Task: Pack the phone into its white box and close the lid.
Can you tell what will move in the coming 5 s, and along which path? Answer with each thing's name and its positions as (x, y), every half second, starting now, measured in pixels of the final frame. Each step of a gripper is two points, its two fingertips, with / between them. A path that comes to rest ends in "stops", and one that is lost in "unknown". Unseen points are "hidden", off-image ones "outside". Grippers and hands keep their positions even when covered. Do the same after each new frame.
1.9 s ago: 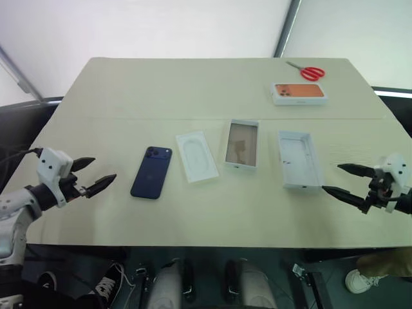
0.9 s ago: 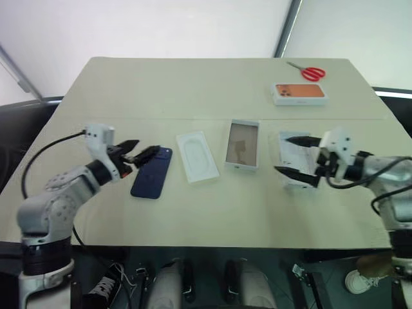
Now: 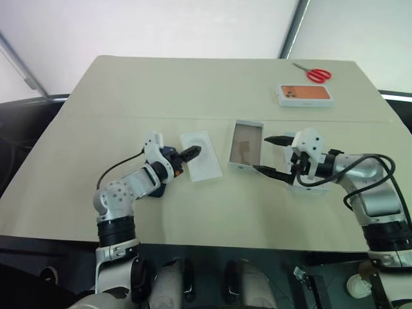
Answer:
white insert tray: (202, 156) (204, 156) (207, 155) (198, 144) (188, 132) (186, 123) (198, 127) (218, 142) (226, 155) (228, 162) (228, 162)
white box base: (247, 145) (247, 145) (247, 145) (247, 145) (247, 145) (239, 151) (230, 160) (227, 164) stops
left gripper: (201, 148)/(195, 154) (200, 151)/(196, 156) (198, 156)/(195, 159) (187, 145)/(186, 147) (178, 134)/(177, 136) (175, 125)/(174, 128) (186, 128)/(185, 130) (206, 142)/(204, 144) (215, 153)/(214, 155) (227, 150)/(220, 155) (203, 135)/(199, 140)
right gripper: (264, 139)/(252, 166) (265, 138)/(253, 166) (265, 137)/(252, 165) (255, 146)/(245, 172) (244, 158)/(238, 173) (235, 171)/(232, 177) (227, 171)/(225, 189) (256, 155)/(250, 176) (275, 143)/(266, 162) (268, 143)/(258, 163) (243, 131)/(234, 145)

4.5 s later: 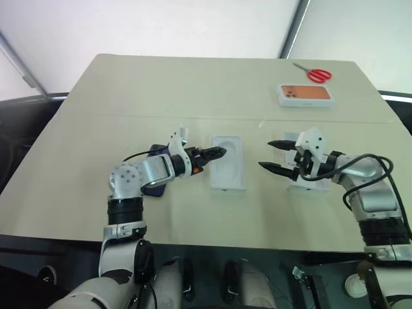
left gripper: (227, 150)/(220, 155) (203, 135)/(199, 140) (195, 135)/(191, 141) (188, 135)/(184, 141) (160, 146)/(155, 152) (147, 160)/(140, 165) (154, 165)/(146, 170) (162, 165)/(154, 170) (162, 167)/(156, 172) (159, 171)/(156, 175) (157, 171)/(155, 174)
right gripper: (268, 143)/(258, 163) (243, 131)/(234, 145) (233, 139)/(227, 149) (223, 148)/(221, 152) (196, 157)/(196, 159) (177, 164)/(176, 167) (171, 167)/(170, 170) (169, 167)/(168, 170) (169, 167)/(169, 170) (170, 167)/(169, 170) (180, 166)/(179, 172)

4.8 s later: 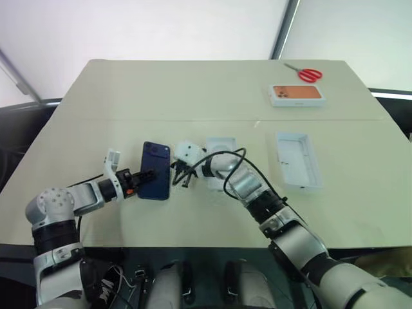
dark blue phone: (154, 171) (156, 164) (157, 158) (158, 155) (159, 154) (159, 154) (165, 146) (175, 143) (196, 158) (197, 162) (198, 165)
white insert tray: (224, 164) (224, 163) (224, 162) (224, 161) (224, 160) (221, 160) (209, 164) (200, 167) stops
white box base: (224, 165) (224, 164) (224, 164) (224, 163) (224, 162) (221, 162) (209, 165) (200, 168) stops
left gripper: (156, 173)/(154, 176) (158, 167)/(156, 170) (160, 160)/(158, 164) (161, 157)/(159, 160) (162, 156)/(160, 160) (162, 156)/(160, 160) (168, 148)/(166, 151) (179, 145)/(177, 148) (200, 157)/(197, 161) (202, 152)/(192, 161) (197, 154)/(189, 161)
right gripper: (171, 164)/(171, 167) (192, 168)/(191, 180) (213, 173)/(211, 194) (221, 176)/(219, 191) (218, 178)/(217, 189) (214, 178)/(213, 187) (203, 177)/(201, 196) (202, 171)/(198, 195) (234, 145)/(226, 168) (230, 143)/(221, 166) (224, 142)/(216, 164)

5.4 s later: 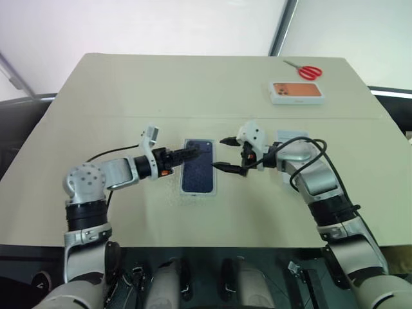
dark blue phone: (198, 166) (200, 166) (211, 166) (239, 160) (261, 158) (262, 157) (257, 156) (254, 156) stops
white box base: (200, 167) (200, 167) (210, 167) (239, 161) (261, 160) (263, 160) (258, 158) (256, 158) stops
white box lid with blue phone picture: (300, 162) (300, 162) (305, 163) (311, 164) (316, 164) (316, 162) (312, 161) (310, 160) (310, 160) (314, 160) (314, 160)
left gripper: (201, 151)/(192, 157) (177, 156)/(174, 158) (193, 163)/(191, 166) (222, 158)/(220, 161) (243, 158)/(241, 160) (241, 156)/(239, 158) (234, 152)/(232, 154) (235, 152)/(233, 154) (235, 153)/(233, 155) (192, 138)/(200, 142) (173, 130)/(187, 148)
right gripper: (220, 142)/(211, 164) (225, 153)/(225, 156) (230, 161)/(230, 163) (256, 157)/(256, 160) (277, 155)/(276, 157) (279, 156)/(278, 159) (276, 160)/(276, 163) (274, 164)/(274, 167) (272, 163)/(271, 165) (286, 154)/(282, 164) (301, 138)/(284, 155)

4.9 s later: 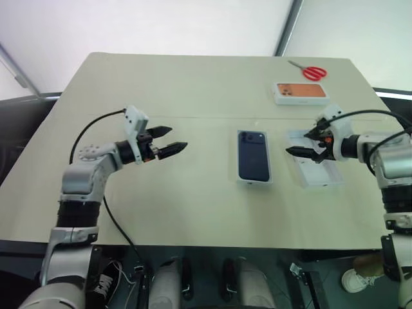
white box lid with blue phone picture: (314, 160) (314, 160) (314, 160) (295, 129) (247, 121) (220, 139) (226, 146) (241, 146) (250, 151) (253, 153) (258, 154)
left gripper: (173, 128)/(188, 144) (174, 140)/(185, 167) (179, 138)/(192, 164) (177, 135)/(191, 159) (174, 126)/(192, 145) (192, 133)/(200, 141) (214, 144)/(216, 146) (229, 145)/(231, 147) (238, 144)/(240, 146) (227, 149)/(229, 151) (234, 155)/(236, 157)
right gripper: (304, 136)/(286, 150) (292, 145)/(278, 173) (290, 162)/(286, 164) (279, 132)/(276, 134) (240, 120)/(237, 120) (217, 134)/(215, 132) (226, 141)/(222, 136) (265, 121)/(251, 119) (286, 109)/(268, 119) (281, 126)/(276, 131) (277, 142)/(277, 144)

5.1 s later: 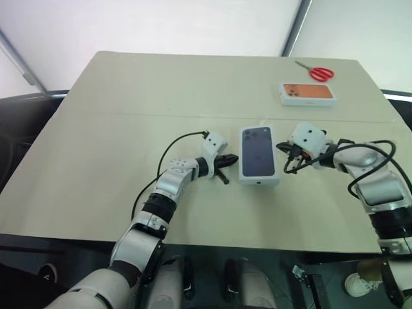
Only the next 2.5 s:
left gripper: (237, 156)/(239, 158) (242, 152)/(244, 154) (247, 144)/(249, 146) (252, 136)/(254, 138) (247, 159)/(249, 163) (230, 155)/(238, 167)
right gripper: (277, 145)/(276, 147) (282, 155)/(281, 157) (274, 145)/(273, 147) (266, 136)/(265, 138) (260, 158)/(259, 164) (259, 153)/(253, 167)

